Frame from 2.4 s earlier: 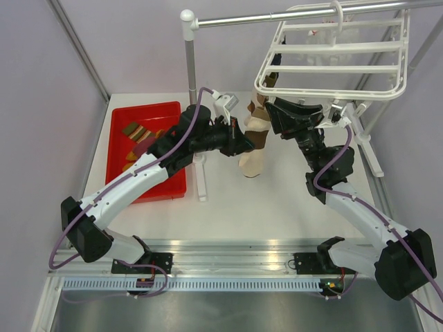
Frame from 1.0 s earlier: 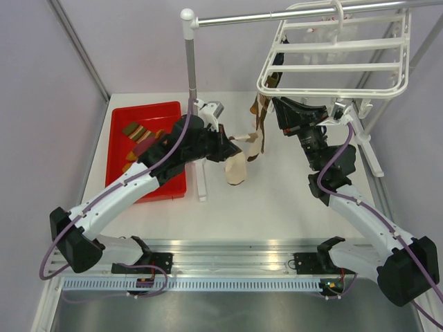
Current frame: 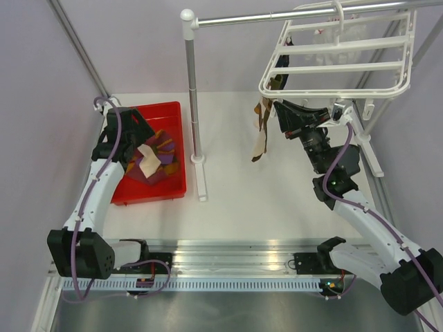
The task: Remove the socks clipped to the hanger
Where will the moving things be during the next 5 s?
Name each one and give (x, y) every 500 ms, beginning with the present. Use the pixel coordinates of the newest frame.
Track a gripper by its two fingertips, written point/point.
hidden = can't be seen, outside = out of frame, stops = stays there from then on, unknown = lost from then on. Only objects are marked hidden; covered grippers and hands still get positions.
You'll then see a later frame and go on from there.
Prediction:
cream and brown sock 2: (262, 129) (263, 128) (264, 130) (264, 131) (263, 131) (263, 134) (268, 140) (271, 145) (272, 149) (273, 150) (277, 165)
olive striped sock: (265, 104) (264, 105) (263, 107) (261, 108) (261, 107) (264, 109) (263, 115) (264, 119) stops
navy sock: (281, 73) (276, 73) (273, 74) (270, 74) (268, 75) (267, 77) (262, 83) stops
navy sock with bear: (284, 60) (280, 60) (276, 62) (272, 64) (271, 65) (268, 67) (260, 71) stops
white socks with red trim: (338, 41) (329, 43) (321, 43) (316, 43) (315, 43) (315, 43) (308, 44) (302, 44) stops
robot's left gripper: (134, 139)/(149, 128) (168, 135)/(185, 130) (225, 143)/(246, 148) (249, 144)/(270, 150) (262, 152)/(262, 152) (267, 159)/(267, 159) (269, 165)/(269, 165) (274, 169)/(274, 169) (275, 172)/(275, 172) (277, 173)/(277, 173) (278, 173)/(278, 173)
robot's right gripper: (277, 101)/(281, 99) (279, 103)/(283, 101) (281, 103)/(285, 101) (284, 103)/(288, 101) (284, 104)/(289, 103) (292, 109)/(297, 107) (284, 125)/(300, 120) (277, 132)/(292, 126) (267, 119)/(284, 114) (273, 108)/(291, 106) (280, 102)/(286, 102)

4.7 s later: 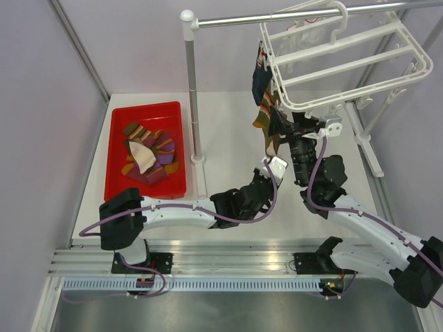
cream and brown sock 2: (273, 151) (279, 172) (265, 176) (207, 154) (165, 149) (161, 154) stops
olive striped sock: (265, 120) (267, 120) (270, 123) (274, 126) (275, 126) (276, 127) (275, 126) (274, 124) (273, 123) (270, 125) (267, 130)
navy sock: (262, 84) (262, 85) (263, 90) (263, 95) (263, 93) (264, 95) (263, 96) (263, 95) (264, 97) (263, 94) (259, 88)
navy sock with bear: (259, 72) (258, 75) (256, 80) (254, 85) (255, 83) (254, 85) (252, 87) (252, 86) (254, 89) (256, 83) (254, 71)
robot's left gripper: (277, 173)/(277, 173) (278, 173)/(278, 173) (272, 173)/(272, 173) (196, 136)/(196, 136) (152, 132)/(154, 131) (147, 134)/(168, 125) (231, 141)/(255, 148) (265, 137)/(290, 143) (265, 142)/(265, 142) (265, 147)/(265, 147) (269, 151)/(269, 151)
robot's right gripper: (272, 105)/(291, 103) (281, 102)/(286, 102) (290, 102)/(294, 102) (295, 104)/(300, 104) (295, 106)/(299, 106) (299, 106)/(303, 106) (298, 105)/(303, 105) (297, 102)/(301, 102) (299, 105)/(304, 105) (297, 116)/(313, 116) (278, 131)/(295, 129)

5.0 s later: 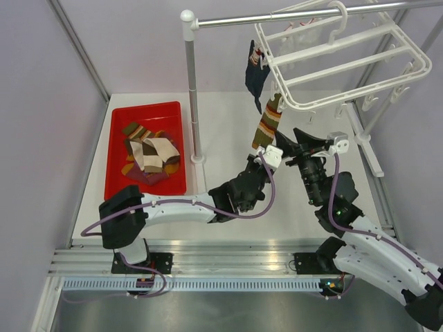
white clip hanger: (339, 55) (349, 58) (345, 58) (347, 57) (348, 56) (349, 55) (351, 57) (352, 57) stops
olive striped sock: (267, 130) (274, 140) (280, 146) (282, 149) (283, 151) (274, 182) (221, 156) (167, 155) (153, 161) (149, 160) (149, 160)
navy sock: (259, 88) (266, 102) (268, 104) (269, 104) (270, 105) (270, 107) (274, 114) (276, 117) (277, 119) stops
navy sock with bear: (253, 70) (257, 86) (254, 93) (258, 92) (255, 95) (254, 97) (255, 107) (257, 110) stops
white socks with red trim: (300, 44) (303, 48) (286, 50) (291, 50) (290, 50) (286, 53) (285, 58) (283, 59) (282, 61) (281, 61) (285, 61)
robot's left gripper: (269, 151)/(269, 151) (273, 165)/(273, 165) (277, 171)/(277, 171) (281, 173)/(281, 173) (283, 174)/(283, 174) (283, 174)/(283, 174) (231, 146)/(231, 146) (163, 139)/(163, 139) (146, 149)/(161, 138) (179, 138)/(197, 136) (252, 142)/(270, 152)
robot's right gripper: (277, 131)/(294, 128) (274, 118)/(293, 115) (280, 112)/(301, 111) (280, 103)/(302, 103) (288, 97)/(302, 98) (298, 97)/(305, 98) (307, 100)/(313, 100) (312, 101)/(319, 101) (318, 102)/(325, 103) (318, 103)/(325, 104) (322, 102)/(329, 103)

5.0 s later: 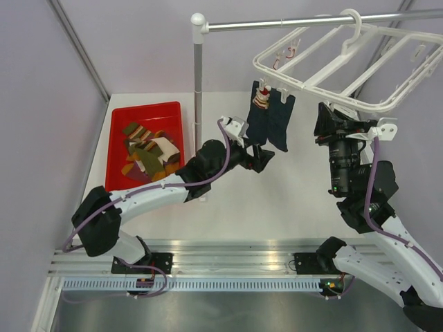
white clip hanger: (354, 60) (345, 60) (344, 60) (345, 56) stops
navy sock: (280, 119) (277, 118) (278, 116) (275, 117) (273, 119) (274, 121) (275, 124) (274, 126) stops
navy sock with bear: (258, 113) (254, 111) (259, 110) (258, 106) (256, 92) (259, 99) (258, 93) (261, 107) (261, 108) (259, 108) (265, 107)
white socks with red trim: (285, 61) (277, 56) (278, 55) (282, 50) (284, 48) (288, 49) (280, 47) stops
robot's left gripper: (255, 141)/(273, 151) (267, 134)/(286, 144) (279, 130)/(279, 130) (273, 132)/(273, 132) (275, 135)/(275, 135) (276, 138)/(276, 138) (274, 140)/(274, 140) stops
robot's right gripper: (323, 102)/(329, 103) (323, 103)/(329, 104) (322, 104)/(329, 104) (311, 112)/(333, 112) (289, 132)/(310, 128) (272, 126)/(291, 123) (270, 108)/(290, 108) (275, 91)/(297, 94) (278, 86)/(297, 88) (282, 86)/(292, 88) (285, 87)/(290, 87)

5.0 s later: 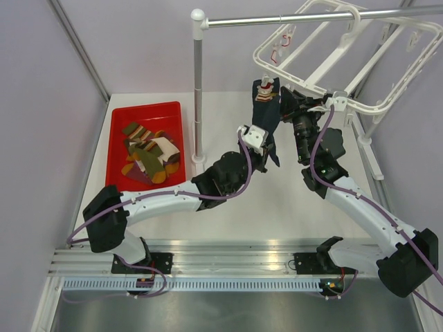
navy sock: (272, 127) (264, 123) (224, 139) (172, 154) (150, 173) (155, 180) (155, 181) hidden hidden hidden hidden
navy sock with bear: (265, 107) (259, 107) (261, 109) (262, 107) (262, 111) (262, 106) (262, 108) (262, 110) (263, 110) (266, 112) (268, 122)
white socks with red trim: (281, 48) (280, 48) (280, 48) (279, 48) (279, 49) (279, 48) (278, 50) (277, 52) (275, 53) (274, 54) (274, 57)
robot's left gripper: (272, 143)/(272, 143) (256, 136)/(256, 136) (232, 136)/(232, 136) (166, 147)/(166, 147) (140, 157)/(148, 150) (149, 155)/(165, 144) (211, 149)/(234, 151) (237, 124)/(259, 133) (251, 118)/(269, 130) (265, 124)/(265, 124) (269, 136)/(269, 136)
robot's right gripper: (285, 87)/(290, 87) (287, 87)/(291, 88) (287, 88)/(291, 89) (288, 89)/(292, 89) (288, 89)/(292, 90) (289, 89)/(293, 89) (290, 90)/(295, 90) (292, 90)/(297, 90) (293, 91)/(297, 91) (294, 91)/(299, 92) (293, 97)/(309, 96)

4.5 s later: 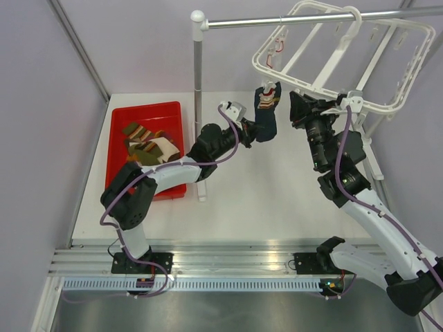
navy sock with bear: (267, 112) (268, 122) (270, 132) (270, 136) (270, 137) (269, 134) (269, 133) (272, 133) (277, 134) (276, 134) (275, 137)
white socks with red trim: (274, 54) (273, 58) (273, 61) (268, 66) stops
robot's left gripper: (265, 125)/(265, 125) (269, 136)/(269, 136) (271, 149)/(271, 149) (270, 154)/(270, 154) (270, 156)/(270, 156) (271, 151)/(271, 151) (271, 151)/(271, 151) (269, 148)/(271, 151) (246, 123)/(255, 135) (253, 96)/(259, 106) (266, 93)/(272, 103)
robot's right gripper: (294, 92)/(299, 92) (292, 99)/(309, 98) (276, 114)/(292, 109) (273, 111)/(290, 107) (272, 106)/(289, 102) (274, 129)/(291, 124) (266, 138)/(274, 135) (273, 140)/(273, 140) (279, 141)/(279, 141) (278, 141)/(278, 141) (276, 144)/(276, 144)

